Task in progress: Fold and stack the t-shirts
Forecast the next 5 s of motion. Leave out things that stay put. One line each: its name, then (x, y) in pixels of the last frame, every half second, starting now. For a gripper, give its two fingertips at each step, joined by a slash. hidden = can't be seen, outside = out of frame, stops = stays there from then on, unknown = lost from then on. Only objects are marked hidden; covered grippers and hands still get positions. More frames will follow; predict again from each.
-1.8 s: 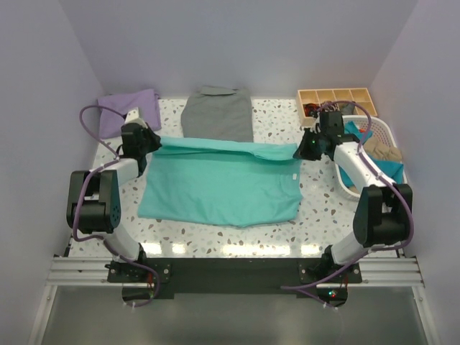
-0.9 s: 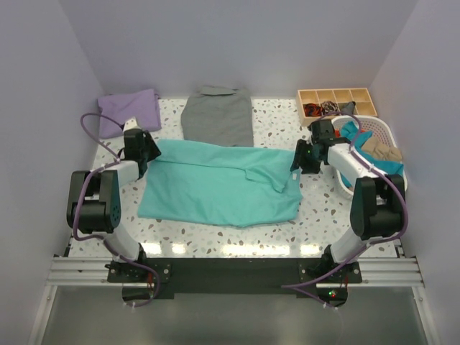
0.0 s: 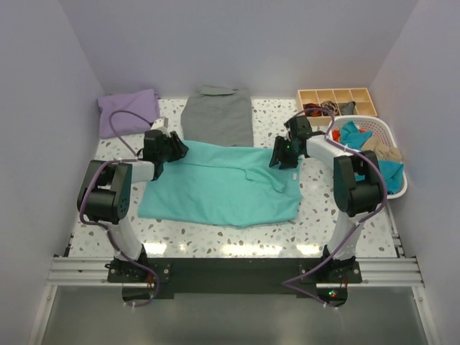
teal t-shirt: (221, 184) (223, 186) (230, 195) (229, 199) (229, 199) (229, 199) (229, 199) (230, 198) stops
robot's left gripper: (180, 150)/(188, 148) (174, 158)/(182, 156) (171, 176)/(179, 173) (166, 157)/(176, 154) (170, 160)/(178, 157) (154, 161)/(163, 157) (174, 162)/(182, 159) (168, 159)/(176, 157) (160, 151)/(169, 147) (168, 180)/(176, 178) (169, 211)/(176, 208)
robot's right gripper: (271, 165)/(280, 167) (276, 166)/(286, 169) (284, 172)/(294, 175) (287, 158)/(298, 161) (284, 163)/(295, 165) (283, 165)/(294, 168) (279, 167)/(290, 170) (282, 165)/(294, 167) (284, 152)/(298, 154) (288, 194)/(303, 198) (285, 222)/(299, 227)

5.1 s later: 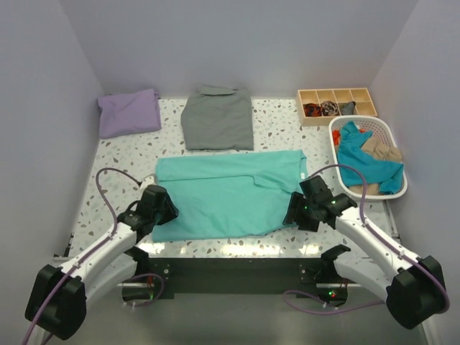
robot's left gripper: (170, 214)/(177, 211) (170, 211)/(177, 208) (166, 202)/(175, 199) (165, 204)/(175, 201) (166, 201)/(176, 199) (166, 201)/(176, 198) (166, 201)/(175, 198) (167, 205)/(177, 202) (178, 219)/(187, 217) (183, 232)/(194, 231) (176, 237)/(189, 236)
robot's right gripper: (284, 223)/(298, 228) (287, 224)/(289, 225) (283, 205)/(283, 205) (270, 189)/(274, 189) (281, 183)/(294, 184) (286, 214)/(297, 216) (279, 215)/(287, 217) (283, 209)/(283, 209) (288, 192)/(288, 192) stops

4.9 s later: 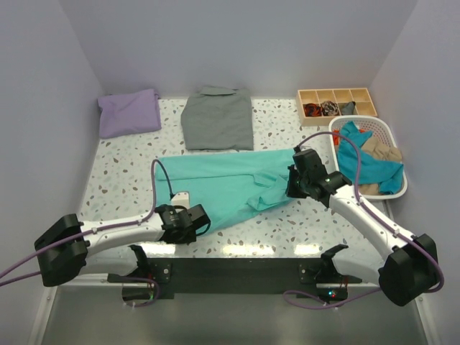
robot's left gripper: (177, 238)/(189, 237) (182, 234)/(187, 233) (182, 231)/(184, 231) (182, 219)/(187, 219) (177, 217)/(186, 218) (180, 227)/(193, 229) (172, 235)/(188, 235) (166, 237)/(181, 231) (164, 234)/(176, 225) (162, 243)/(173, 233) (168, 236)/(168, 236)
robot's right gripper: (287, 191)/(287, 191) (286, 192)/(286, 192) (291, 190)/(291, 190) (294, 183)/(294, 183) (296, 177)/(296, 177) (295, 177)/(295, 177) (293, 177)/(293, 177) (292, 177)/(292, 177) stops

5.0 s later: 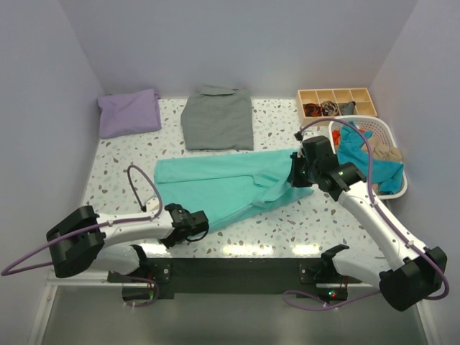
robot's left gripper: (168, 237)/(168, 237) (173, 217)/(173, 217) (163, 213)/(163, 213) (168, 200)/(168, 200) (169, 199)/(169, 199) (171, 206)/(171, 206) (168, 199)/(168, 199) (167, 192)/(167, 192) (149, 188)/(170, 183) (158, 181)/(180, 178) (175, 176)/(197, 174)
robot's right gripper: (289, 179)/(289, 179) (295, 180)/(295, 180) (293, 178)/(293, 178) (300, 177)/(300, 177) (309, 196)/(309, 196) (316, 212)/(316, 212) (305, 200)/(305, 200) (300, 188)/(300, 188) (289, 169)/(308, 170) (284, 179)/(300, 181) (268, 185)/(281, 188)

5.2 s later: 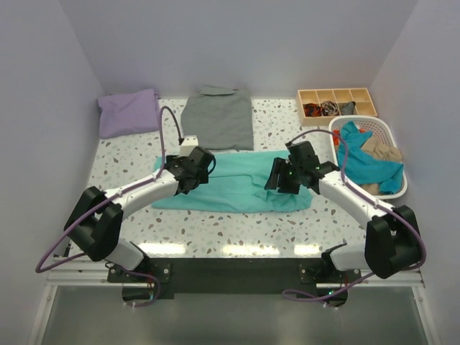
robot's left gripper: (175, 176)/(198, 175) (172, 183)/(194, 183) (171, 183)/(193, 182) (170, 185)/(192, 184) (168, 186)/(191, 185) stops
robot's right gripper: (265, 187)/(277, 190) (260, 192)/(272, 195) (262, 191)/(263, 191) (253, 172)/(254, 172) (262, 163)/(279, 163) (282, 171)/(298, 173) (270, 170)/(285, 171) (263, 170)/(269, 171) (258, 170)/(269, 170) (249, 170)/(260, 170) (261, 174)/(261, 174)

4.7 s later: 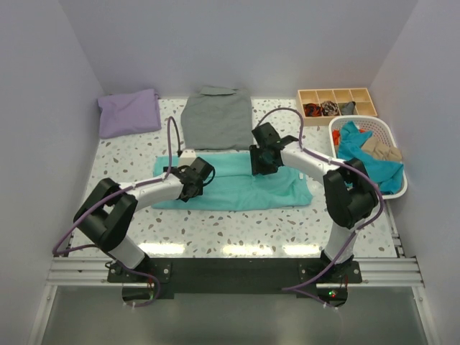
robot's left gripper: (168, 188)/(190, 188) (168, 189)/(190, 188) (168, 189)/(190, 188) (168, 189)/(190, 188) (168, 189)/(190, 188) (168, 189)/(190, 188) (169, 188)/(190, 188) (169, 188)/(191, 188) (168, 188)/(190, 188) (173, 174)/(195, 174) (181, 171)/(202, 173)
robot's right gripper: (254, 174)/(263, 173) (258, 173)/(258, 173) (250, 174)/(250, 174) (252, 167)/(267, 164) (279, 163)/(294, 164) (278, 165)/(287, 166) (281, 167)/(281, 167) (286, 162)/(286, 162) (285, 162)/(296, 164) (278, 155)/(289, 157) (274, 170)/(285, 172)

